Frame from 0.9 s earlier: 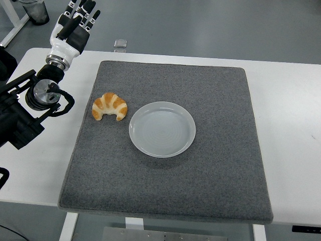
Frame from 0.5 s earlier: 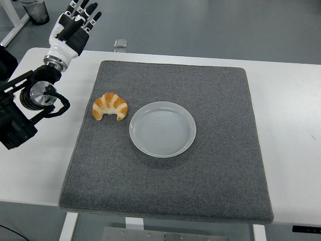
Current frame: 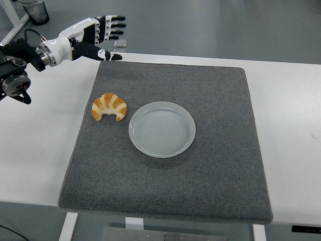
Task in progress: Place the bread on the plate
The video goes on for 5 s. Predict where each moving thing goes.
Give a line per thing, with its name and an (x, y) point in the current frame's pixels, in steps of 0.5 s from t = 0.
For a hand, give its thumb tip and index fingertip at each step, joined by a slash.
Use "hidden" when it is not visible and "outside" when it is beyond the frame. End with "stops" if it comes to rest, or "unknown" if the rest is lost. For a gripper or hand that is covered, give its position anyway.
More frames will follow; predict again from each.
croissant: (109, 106) (109, 106) (109, 106) (109, 106) (108, 107) (106, 106) (111, 76) (135, 44) (151, 73) (159, 110) (158, 123)
black and white robot hand: (121, 57)/(124, 18) (109, 86)/(123, 54) (104, 107)/(125, 81) (111, 115)/(131, 94) (111, 118)/(127, 103) (108, 114)/(123, 105) (114, 83)/(129, 74) (138, 54)/(157, 43) (152, 81)/(172, 73) (160, 116)/(180, 111) (158, 128)/(177, 124)

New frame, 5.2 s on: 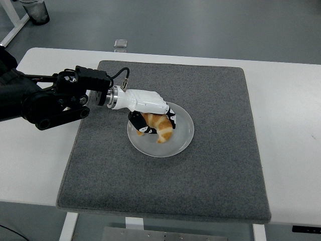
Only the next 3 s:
black and white robot hand: (156, 132)/(174, 128) (156, 131)/(174, 127) (158, 133)/(180, 122) (166, 110)/(197, 78) (164, 50)/(172, 10) (121, 3)/(102, 0) (95, 1)/(76, 0)

